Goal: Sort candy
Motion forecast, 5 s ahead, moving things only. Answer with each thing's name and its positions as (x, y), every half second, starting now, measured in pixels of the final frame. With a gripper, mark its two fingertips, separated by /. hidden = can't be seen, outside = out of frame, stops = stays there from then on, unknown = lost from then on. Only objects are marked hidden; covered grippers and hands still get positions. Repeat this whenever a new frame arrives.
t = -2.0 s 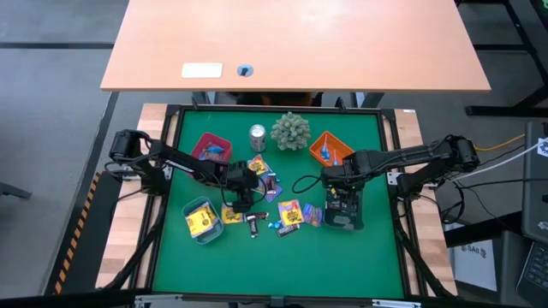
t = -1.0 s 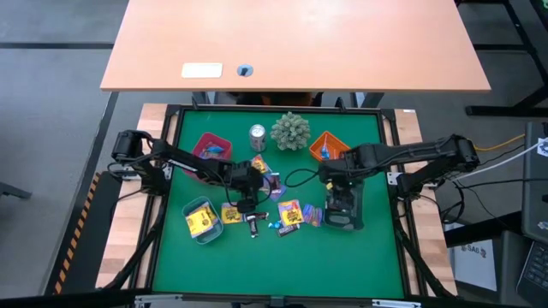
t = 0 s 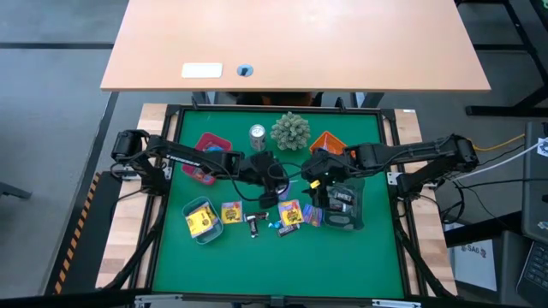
blue wrapped candy: (290, 180) (296, 178) (297, 178) (297, 178) (297, 178) (297, 179) (307, 172) (322, 161) (330, 157) stops
robot's left gripper: (288, 183)/(288, 183) (295, 180)/(296, 180) (297, 182)/(297, 182) (298, 183)/(298, 183) (298, 182)/(298, 182) (298, 178)/(299, 185) (298, 172)/(299, 182) (291, 172)/(292, 182) (285, 174)/(286, 185) (274, 165)/(274, 175) (271, 168)/(270, 177)
robot's right gripper: (302, 192)/(302, 176) (301, 188)/(302, 172) (301, 187)/(302, 171) (302, 183)/(302, 176) (302, 180)/(302, 180) (302, 181)/(302, 180) (317, 175)/(318, 175) (339, 146)/(339, 146) (343, 140)/(343, 140) (340, 145)/(343, 138) (334, 147)/(337, 139)

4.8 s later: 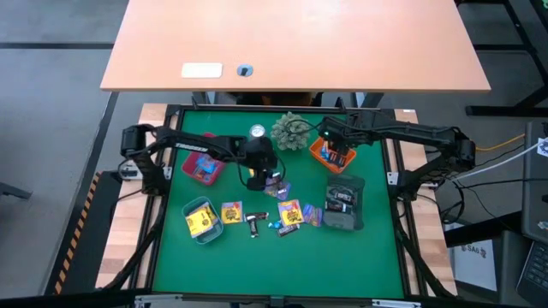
blue wrapped candy: hidden hidden hidden hidden hidden (289, 168) (297, 172) (299, 174) stops
robot's left gripper: (274, 164)/(272, 174) (270, 169)/(269, 178) (270, 173)/(269, 177) (269, 174)/(269, 174) (271, 169)/(271, 169) (281, 171)/(281, 171) (290, 173)/(290, 173) (294, 178)/(294, 178) (296, 175)/(296, 175) stops
robot's right gripper: (337, 145)/(340, 137) (333, 149)/(336, 141) (333, 149)/(336, 141) (333, 149)/(336, 141) (330, 157)/(333, 150) (305, 157)/(307, 150) (303, 169)/(303, 161) (303, 176)/(304, 168) (306, 177)/(307, 170) stops

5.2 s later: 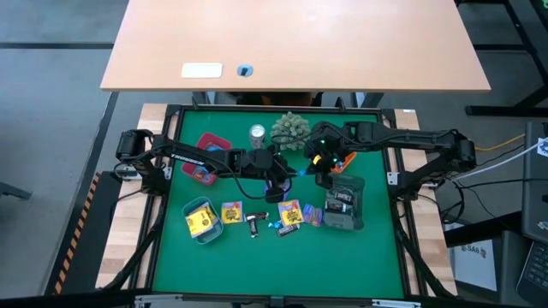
blue wrapped candy: (301, 173) (319, 181) (329, 181) (331, 160) (331, 153) (330, 153) (328, 153) stops
robot's left gripper: (297, 173)/(297, 175) (297, 175)/(297, 185) (296, 175)/(296, 186) (296, 175)/(296, 186) (296, 175)/(296, 186) (296, 177)/(296, 188) (283, 187)/(283, 198) (263, 206)/(263, 216) (261, 211)/(261, 221) stops
robot's right gripper: (306, 174)/(307, 173) (320, 178)/(320, 178) (338, 181)/(338, 181) (342, 150)/(342, 150) (345, 141)/(345, 141) (344, 145)/(346, 138) (343, 145)/(346, 138) (334, 148)/(337, 140) (330, 146)/(333, 139) stops

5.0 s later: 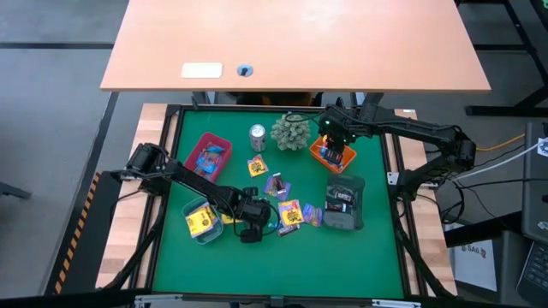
brown Hershey's chocolate bar: hidden hidden (285, 190) (295, 181) (305, 172) (309, 169) (309, 169) (317, 174) (333, 186) (339, 190) (339, 191)
robot's left gripper: (260, 214)/(260, 220) (265, 212)/(265, 214) (282, 197)/(283, 200) (302, 176)/(302, 179) (307, 168)/(308, 170) (308, 166)/(309, 168) (308, 166)/(309, 168) (307, 163)/(310, 171) (306, 165)/(309, 174) (306, 165)/(309, 174) (300, 169)/(303, 179)
robot's right gripper: (329, 146)/(332, 139) (329, 151)/(331, 144) (316, 169)/(316, 162) (309, 169)/(311, 162) (309, 169)/(312, 162) (309, 169)/(311, 163) (310, 166)/(310, 166) (313, 168)/(313, 168) (345, 183)/(345, 183) stops

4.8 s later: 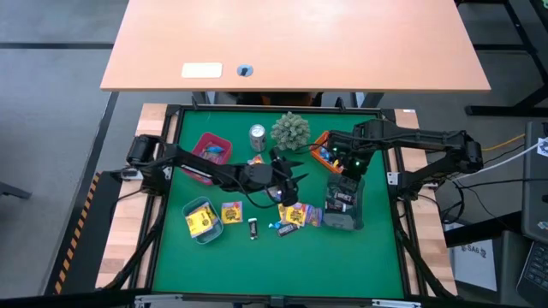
brown Hershey's chocolate bar: (253, 228) (253, 228) (253, 228) (253, 228) hidden hidden hidden hidden (298, 175) (300, 172) (302, 171)
robot's left gripper: (304, 165)/(307, 175) (295, 182)/(296, 192) (271, 208)/(270, 217) (261, 226)/(255, 234) (260, 227)/(252, 233) (259, 227)/(253, 232) (260, 221)/(260, 223) (286, 189)/(286, 191) (299, 174)/(299, 176) (303, 171)/(304, 173) (303, 168)/(304, 171)
robot's right gripper: (347, 184)/(347, 183) (346, 183)/(348, 177) (344, 182)/(346, 177) (340, 182)/(343, 176) (340, 181)/(342, 176) (336, 181)/(338, 175) (325, 177)/(327, 172) (308, 171)/(309, 166) (307, 170)/(308, 165) (305, 170)/(306, 164) (303, 172)/(303, 166)

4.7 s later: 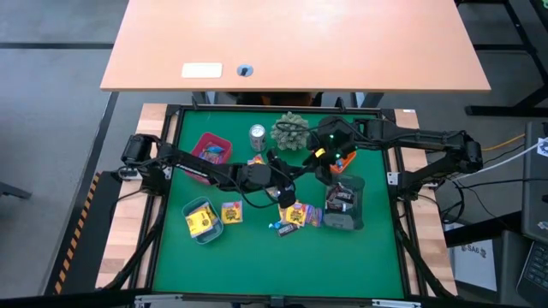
brown Hershey's chocolate bar: (301, 171) (302, 171) (302, 170) (302, 171) (302, 171) (302, 171) (302, 172) (315, 179) (336, 190) (345, 197) (345, 199)
robot's left gripper: (303, 170)/(304, 172) (304, 168)/(305, 170) (304, 167)/(305, 169) (305, 170)/(306, 172) (305, 170)/(306, 172) (305, 169)/(306, 171) (305, 167)/(307, 172) (301, 166)/(305, 176) (298, 169)/(302, 178) (290, 175)/(292, 185) (242, 193)/(244, 202)
robot's right gripper: (303, 171)/(303, 165) (303, 172)/(303, 166) (303, 172)/(303, 166) (304, 172)/(305, 166) (305, 173)/(305, 167) (305, 170)/(305, 169) (305, 170)/(305, 170) (324, 179)/(324, 179) (347, 186)/(347, 186) (346, 187)/(347, 183) (342, 186)/(343, 180)

